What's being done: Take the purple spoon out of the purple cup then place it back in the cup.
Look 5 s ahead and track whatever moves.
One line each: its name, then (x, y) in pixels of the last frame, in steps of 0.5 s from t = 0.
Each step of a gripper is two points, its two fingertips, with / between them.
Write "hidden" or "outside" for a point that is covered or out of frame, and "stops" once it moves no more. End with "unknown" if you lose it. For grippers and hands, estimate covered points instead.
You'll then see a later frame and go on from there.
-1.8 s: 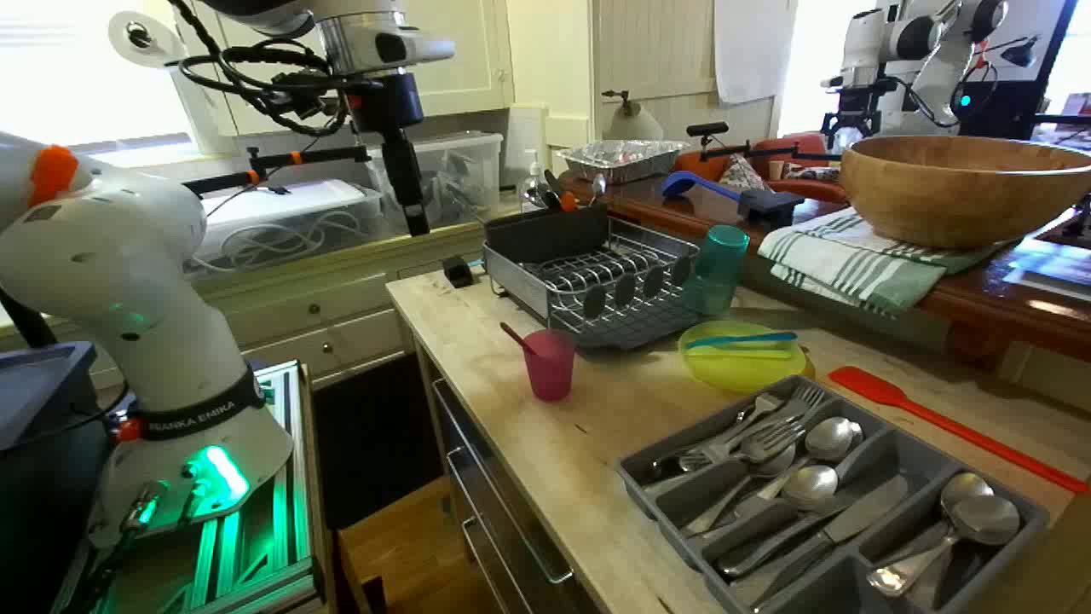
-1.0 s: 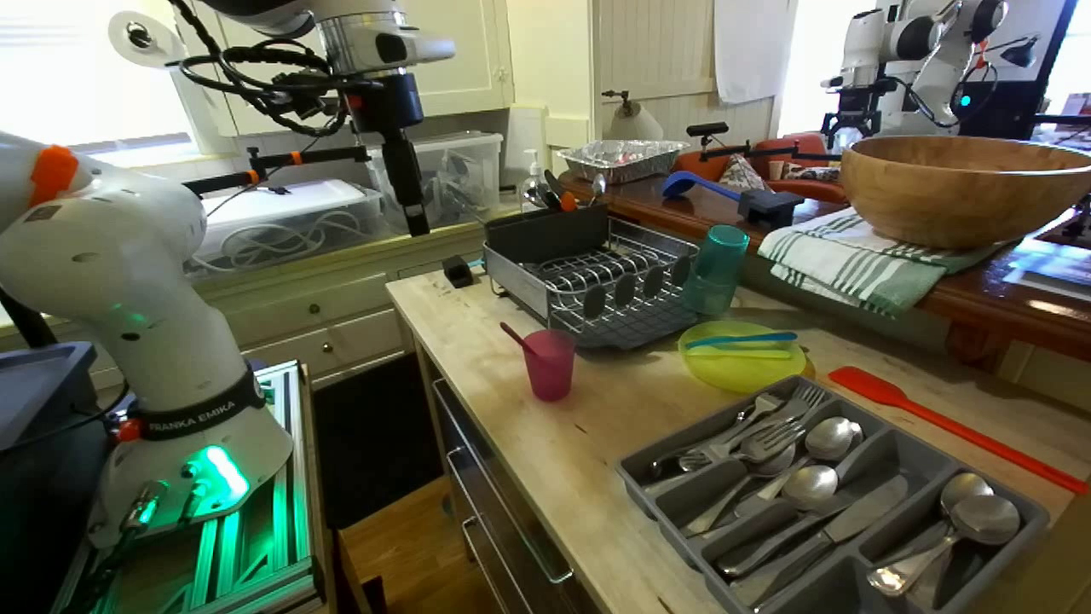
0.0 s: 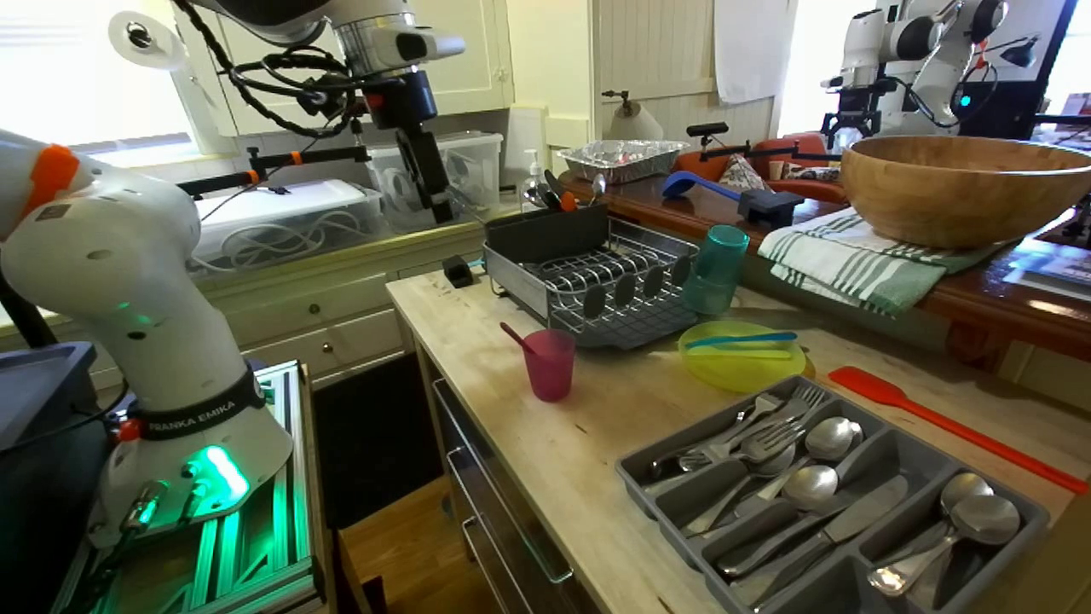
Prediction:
purple spoon: (534, 355) (534, 355) (534, 355) (534, 355) (534, 355) (534, 356) (537, 351) (535, 328) (528, 294) (528, 271) (549, 286)
gripper: (448, 222)/(434, 210) (488, 243)/(470, 230) (505, 286)/(488, 266) (516, 316)/(500, 292) (520, 338)/(505, 313) (518, 348)/(511, 336) (518, 346)/(514, 339) (515, 327)/(510, 321) (495, 288)/(490, 283) (498, 249)/(492, 246) (512, 268)/(506, 264)

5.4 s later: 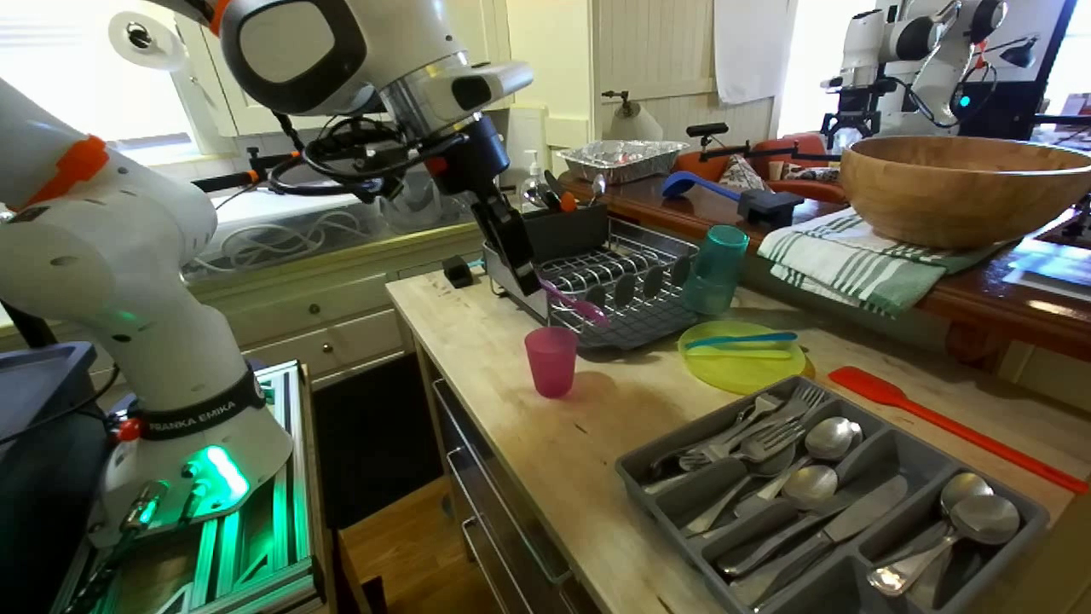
purple spoon: (566, 298) (573, 333) (579, 368) (581, 381) (583, 396) (576, 420) (571, 436) stops
gripper: (535, 292)/(529, 287) (544, 343)/(538, 336) (551, 372)/(545, 363) (562, 378)/(556, 369) (561, 400)/(555, 390) (561, 415)/(551, 395) (573, 421)/(551, 381) (583, 415)/(559, 376) (582, 424)/(559, 383) (591, 441)/(572, 397) (600, 455)/(586, 412)

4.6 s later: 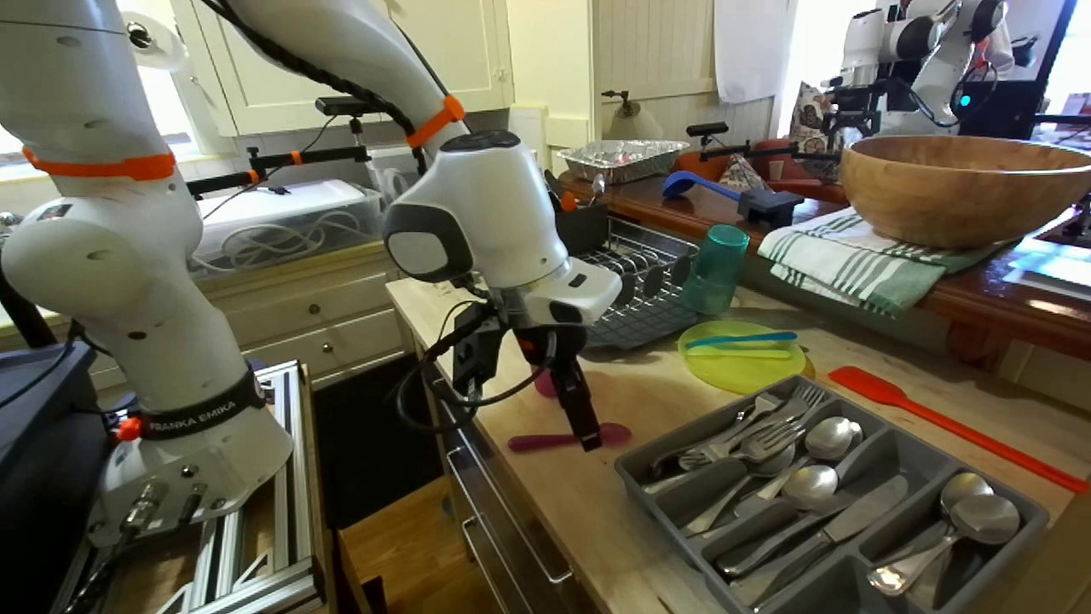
purple spoon: (571, 438) (572, 438) (574, 440) (585, 435) (605, 411) (626, 356) (612, 305) (589, 279) (585, 272) (582, 270) (585, 281)
gripper: (593, 444)/(576, 399) (601, 456)/(589, 419) (611, 452)/(605, 432) (618, 450)/(612, 430) (644, 418)/(635, 400) (671, 352)/(657, 341) (655, 291)/(640, 285) (625, 259)/(611, 255) (610, 252)/(597, 249) (615, 252)/(601, 248) (618, 264)/(603, 260)

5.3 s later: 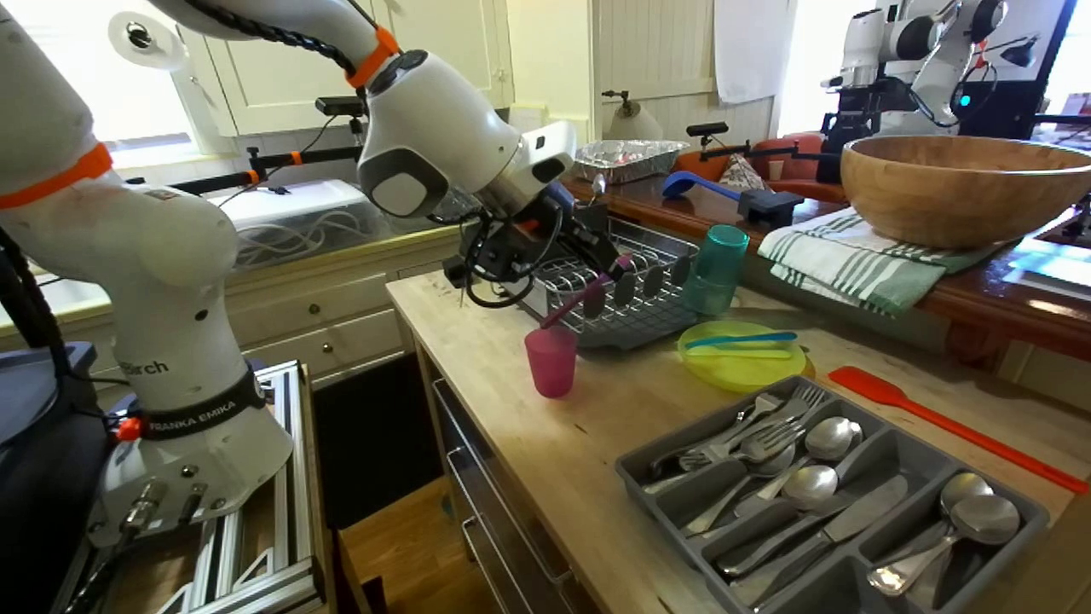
purple spoon: (586, 292) (590, 301) (591, 310) (593, 318) (593, 319) (595, 317) (581, 328) (567, 339) (564, 342) stops
gripper: (618, 275)/(603, 270) (620, 283)/(605, 277) (622, 292)/(607, 287) (622, 299)/(607, 294) (622, 298)/(608, 294) (619, 300)/(606, 295) (607, 312)/(594, 308) (600, 316)/(580, 309) (590, 300)/(560, 289) (576, 304)/(549, 292) (556, 309)/(531, 293)

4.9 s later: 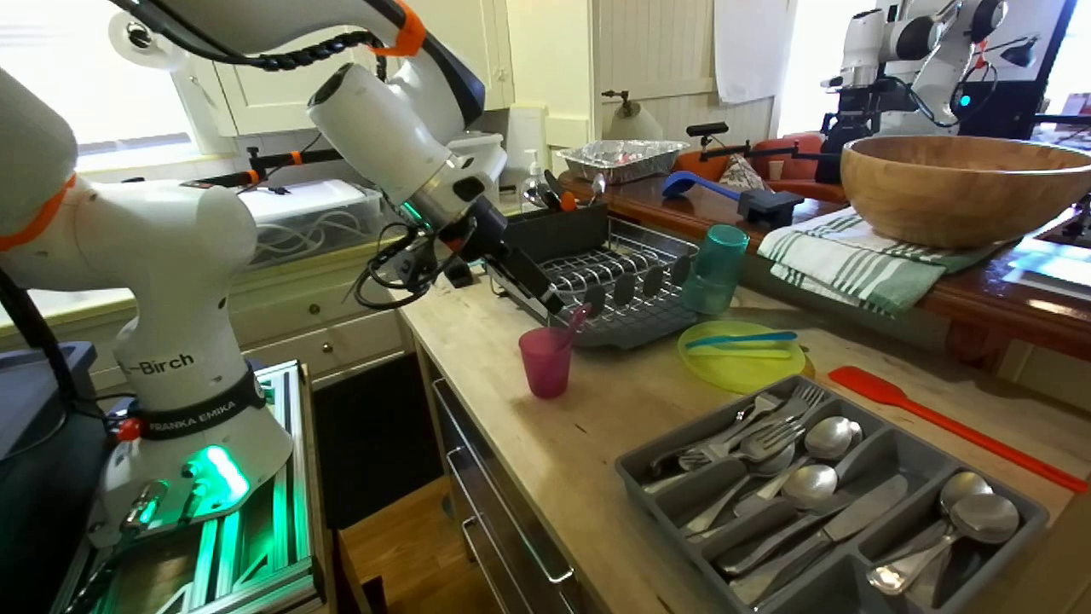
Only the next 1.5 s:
gripper: (559, 308)/(534, 294) (530, 323)/(506, 302) (532, 303)/(509, 278) (537, 289)/(513, 265)

